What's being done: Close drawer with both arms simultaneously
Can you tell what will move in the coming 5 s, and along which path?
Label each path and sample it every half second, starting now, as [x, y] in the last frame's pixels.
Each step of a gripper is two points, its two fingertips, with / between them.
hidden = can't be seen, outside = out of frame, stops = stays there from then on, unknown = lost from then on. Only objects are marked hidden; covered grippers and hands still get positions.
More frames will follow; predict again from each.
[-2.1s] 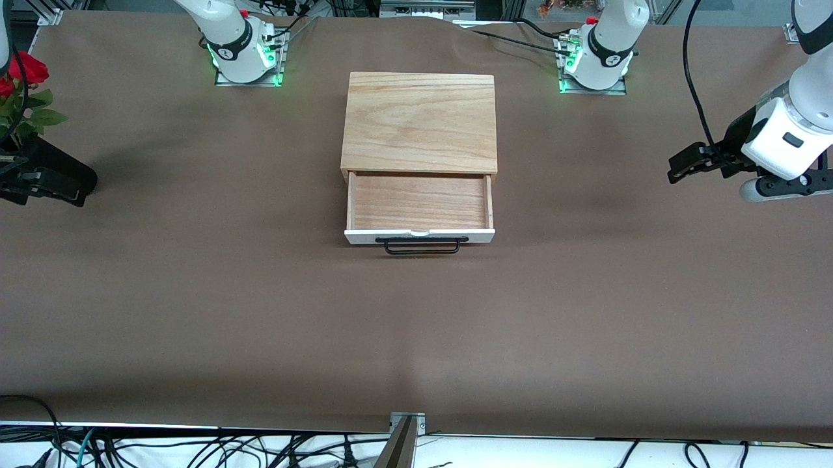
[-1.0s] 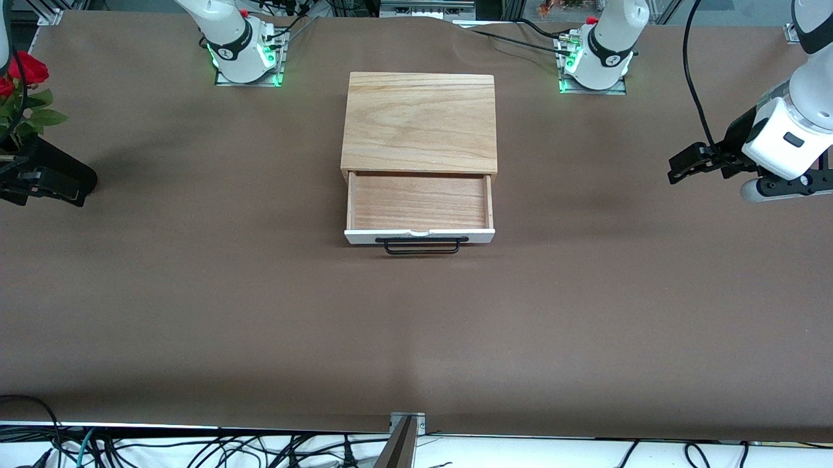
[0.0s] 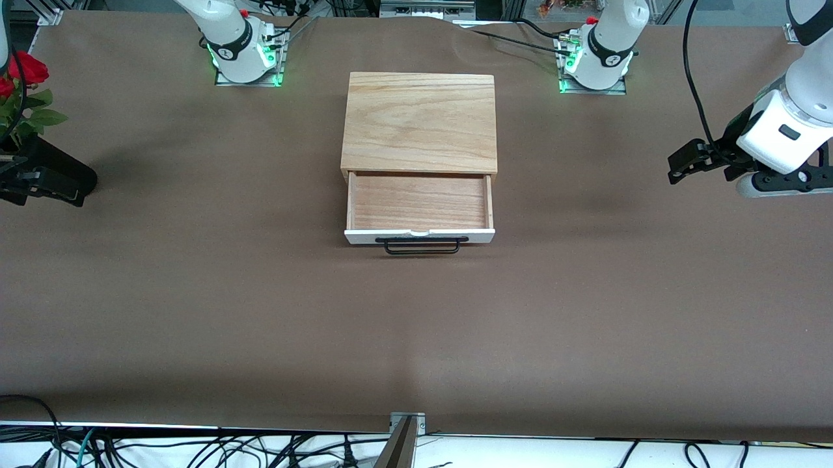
robot's left gripper: [671, 179]/[723, 176] [672, 179]/[724, 176] [673, 179]/[724, 176] [673, 179]/[725, 176] [673, 179]/[725, 176] [673, 179]/[725, 176] [673, 179]/[725, 176] [670, 181]/[722, 178] [649, 181]/[700, 181] [624, 185]/[674, 188] [572, 200]/[616, 205]
robot's right gripper: [27, 201]/[80, 203] [27, 201]/[80, 203] [27, 201]/[80, 203] [27, 201]/[80, 203] [28, 202]/[80, 203] [28, 202]/[80, 203] [41, 205]/[91, 205] [121, 229]/[160, 225] [210, 254]/[247, 245] [263, 264]/[298, 254] [300, 267]/[334, 256]

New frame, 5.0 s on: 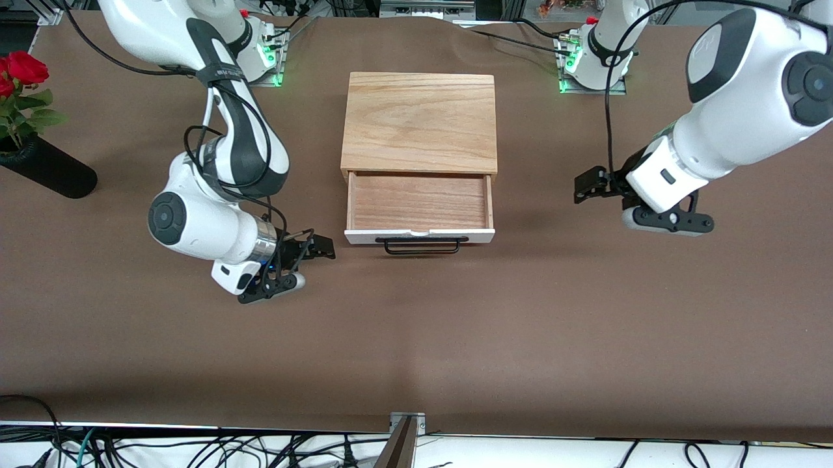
wooden drawer with white front: [419, 199] [419, 199] [419, 199] [419, 197] [419, 194] [419, 190] [419, 178] [419, 156] [419, 146] stops
robot's left gripper: [574, 199]/[618, 205] [518, 218]/[557, 226] [488, 242]/[520, 244] [471, 247]/[501, 246] [455, 237]/[485, 236] [454, 235]/[483, 234] [455, 221]/[485, 221] [455, 198]/[485, 198] [456, 186]/[486, 187] [456, 185]/[487, 186] [483, 196]/[513, 196]
robot's right gripper: [298, 267]/[333, 256] [326, 263]/[360, 251] [342, 256]/[375, 242] [347, 253]/[380, 239] [348, 249]/[381, 235] [348, 247]/[380, 232] [347, 233]/[379, 218] [345, 217]/[377, 201] [345, 204]/[375, 187] [342, 193]/[372, 176] [343, 194]/[373, 177]

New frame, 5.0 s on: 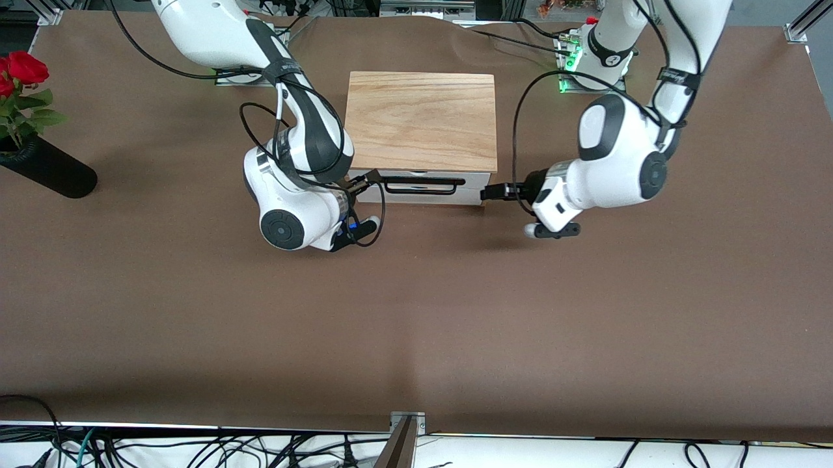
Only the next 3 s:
robot's left gripper: [481, 195]/[511, 195] [532, 190]/[569, 195] [618, 179]/[662, 180] [662, 183]/[713, 181] [663, 183]/[714, 181] [687, 185]/[738, 180] [688, 185]/[738, 180]
robot's right gripper: [343, 193]/[373, 177] [350, 220]/[381, 203] [297, 261]/[332, 245] [226, 283]/[266, 272] [127, 273]/[180, 263] [45, 236]/[100, 231] [21, 193]/[72, 192]

